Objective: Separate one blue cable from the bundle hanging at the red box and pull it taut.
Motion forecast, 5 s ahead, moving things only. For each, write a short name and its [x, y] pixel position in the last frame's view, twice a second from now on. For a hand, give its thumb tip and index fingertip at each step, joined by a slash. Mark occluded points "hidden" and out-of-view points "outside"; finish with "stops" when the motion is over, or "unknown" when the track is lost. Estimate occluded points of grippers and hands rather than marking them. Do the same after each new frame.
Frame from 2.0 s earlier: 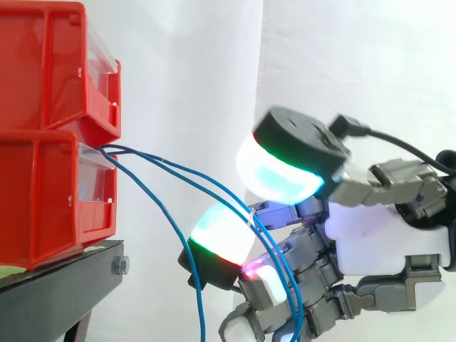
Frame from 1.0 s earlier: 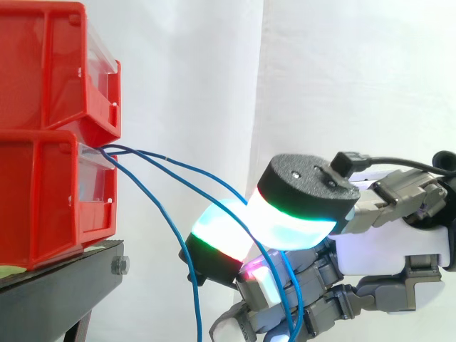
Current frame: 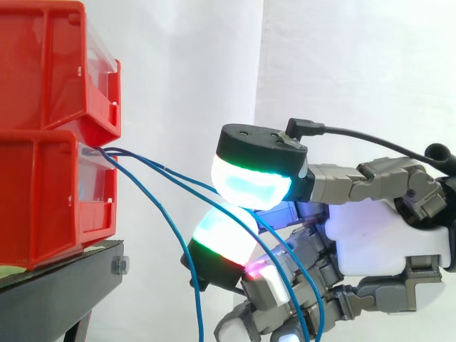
blue cable with white mark: [247, 209] [240, 202] [246, 210] [248, 218] [245, 228] [247, 230] [261, 211] [268, 217] [270, 223] [272, 223] [273, 214]
plain blue cable: [226, 212] [225, 210] [226, 211] [224, 216] [202, 226] [162, 237] stops
five-fingered robot hand: [227, 187]/[221, 218] [228, 171]/[221, 218] [226, 183]/[222, 221] [228, 196]/[224, 227] [236, 213]/[230, 240] [248, 221]/[240, 245] [255, 197]/[249, 221] [265, 205]/[261, 230] [268, 212]/[265, 237] [267, 211]/[264, 235] [262, 199]/[256, 224]

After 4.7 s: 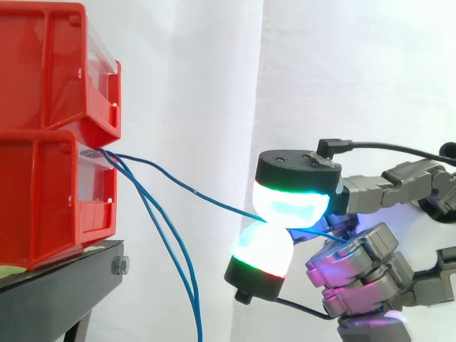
blue cable with white mark: [272, 223] [274, 206] stops
five-fingered robot hand: [266, 210]/[262, 234] [258, 189]/[250, 215] [256, 185]/[247, 212] stops

